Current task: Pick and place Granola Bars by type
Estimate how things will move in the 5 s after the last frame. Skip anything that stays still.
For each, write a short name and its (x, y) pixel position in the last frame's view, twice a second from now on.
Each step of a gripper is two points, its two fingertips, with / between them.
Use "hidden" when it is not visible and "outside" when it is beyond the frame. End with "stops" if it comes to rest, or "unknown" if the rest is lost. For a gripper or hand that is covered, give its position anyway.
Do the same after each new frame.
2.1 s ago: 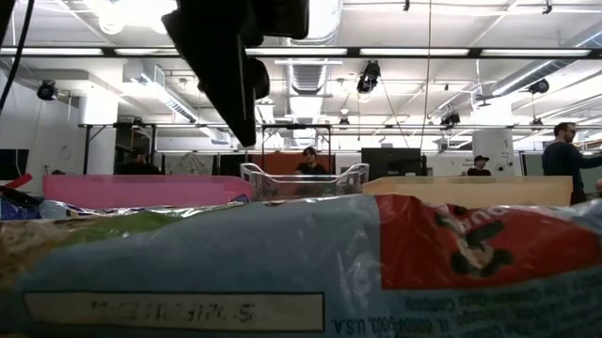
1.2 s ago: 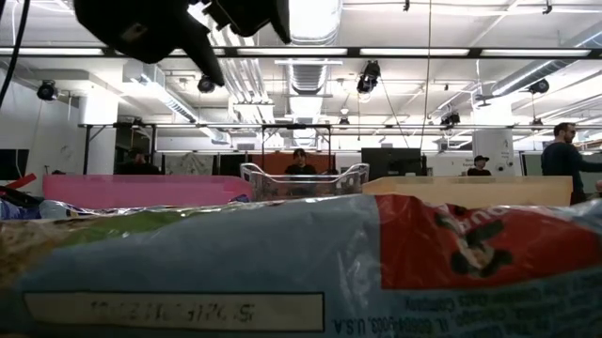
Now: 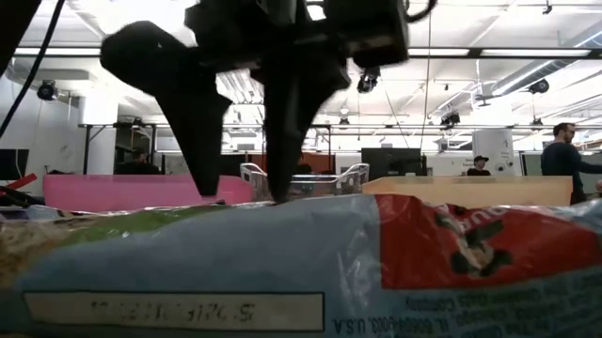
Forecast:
purple granola bar: (147, 223) (147, 223) (147, 223) (148, 223) (149, 223) (150, 223) (150, 190) (158, 159) (194, 131) (230, 104) (254, 104)
robot's left gripper: (206, 192)/(267, 193) (191, 185)/(248, 189) (192, 221)/(250, 227) (185, 233)/(235, 240) (207, 237)/(234, 239) (213, 238)/(228, 239) (243, 195)/(259, 193) (227, 162)/(239, 162) (245, 92)/(252, 91) (246, 81)/(253, 80) (270, 102)/(276, 101)

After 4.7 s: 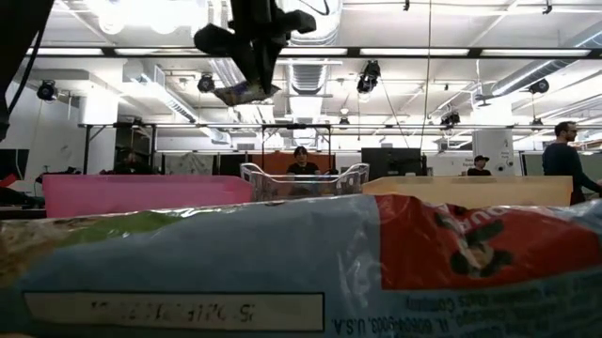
purple granola bar: (245, 93) (261, 111) (271, 115) (302, 102) (291, 124) (281, 146) (270, 167) (271, 168) hidden hidden hidden
robot's left gripper: (256, 91)/(262, 90) (272, 107)/(277, 106) (278, 110)/(282, 109) (302, 98)/(306, 94) (297, 124)/(301, 121) (287, 146)/(292, 144) (270, 164)/(275, 163) (270, 165)/(275, 163) (268, 166)/(277, 163) (268, 166)/(277, 163) (272, 163)/(272, 163)

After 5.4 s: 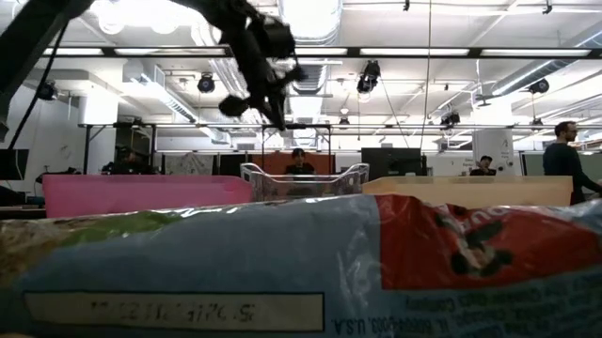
robot's left gripper: (281, 129)/(281, 129) (290, 42)/(290, 42) outside outside outside outside outside outside outside outside outside

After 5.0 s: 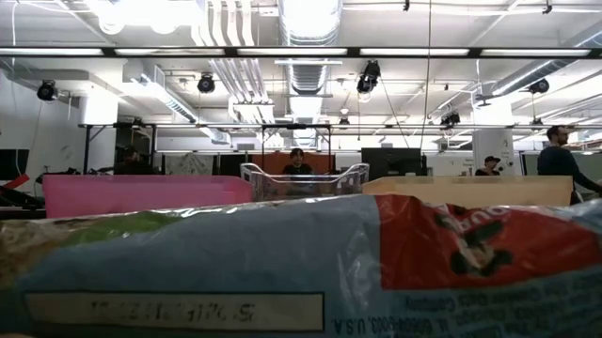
robot's right gripper: outside outside outside outside/(390, 33) outside/(384, 22) (443, 103)/(373, 122) (445, 188)/(372, 189) (461, 204)/(384, 202) (456, 209)/(380, 205) (455, 229)/(379, 221) (460, 270)/(383, 253)

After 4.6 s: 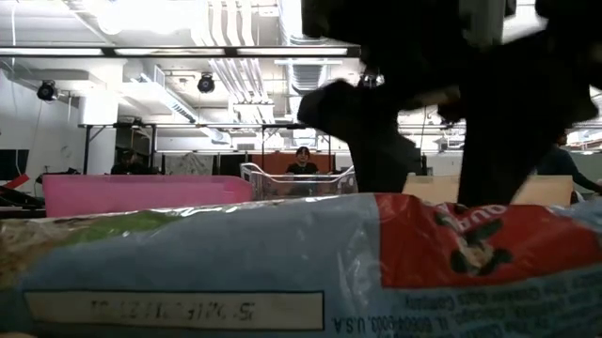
green and orange granola bar: hidden hidden hidden hidden (340, 126) (326, 83) (330, 63) (372, 111) (408, 148) (421, 167) (426, 181)
blue Quaker granola bar: (306, 270) (306, 270) (323, 269) (330, 267) stops
robot's right gripper: (458, 253)/(380, 240) (460, 270)/(384, 254) (443, 266)/(408, 259) (443, 251)/(418, 247) (434, 148)/(415, 151) (383, 107)/(375, 112) (353, 62)/(351, 67) (395, 113)/(395, 115) (427, 150)/(430, 151) (427, 169)/(434, 171) (417, 176)/(432, 180)

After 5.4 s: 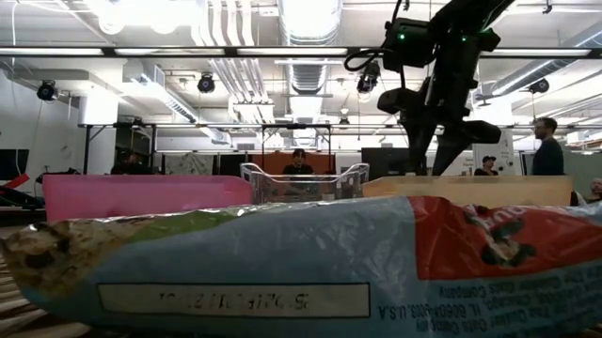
robot's left gripper: outside outside outside outside outside outside (265, 10)/outside (284, 78)/(272, 68) (278, 119)/(265, 110) (248, 179)/(233, 176) (244, 204)/(231, 204)
robot's right gripper: (414, 173)/(432, 178) (422, 167)/(422, 168) (417, 93)/(417, 93) outside outside outside stops

